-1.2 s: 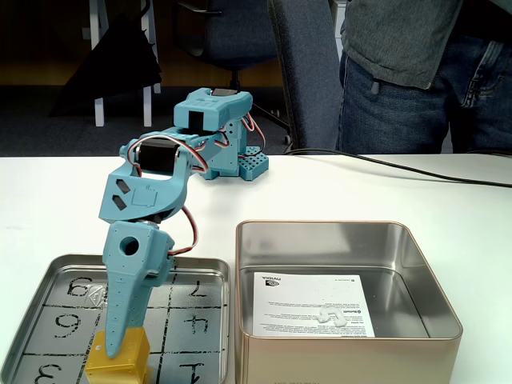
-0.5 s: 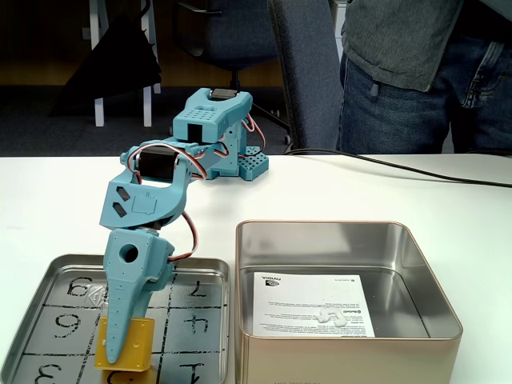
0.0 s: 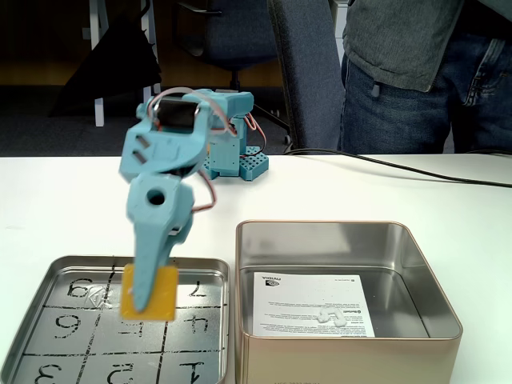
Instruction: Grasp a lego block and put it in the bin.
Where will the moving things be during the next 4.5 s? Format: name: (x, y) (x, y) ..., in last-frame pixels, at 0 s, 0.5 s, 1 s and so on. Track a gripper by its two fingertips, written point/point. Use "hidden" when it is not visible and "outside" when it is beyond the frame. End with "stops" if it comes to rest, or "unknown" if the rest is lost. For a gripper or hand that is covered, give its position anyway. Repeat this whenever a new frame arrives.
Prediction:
yellow lego block: (149, 293) (238, 250) (286, 234) (299, 266) (305, 294) (309, 303) stops
light blue robot gripper: (139, 310)/(150, 301) (237, 266)/(231, 258) (291, 251)/(277, 243) (306, 284)/(292, 274) (314, 314)/(296, 300) (313, 313)/(293, 299) (275, 264)/(264, 256) (229, 242)/(226, 238) (167, 307)/(168, 300) (140, 334)/(141, 327)

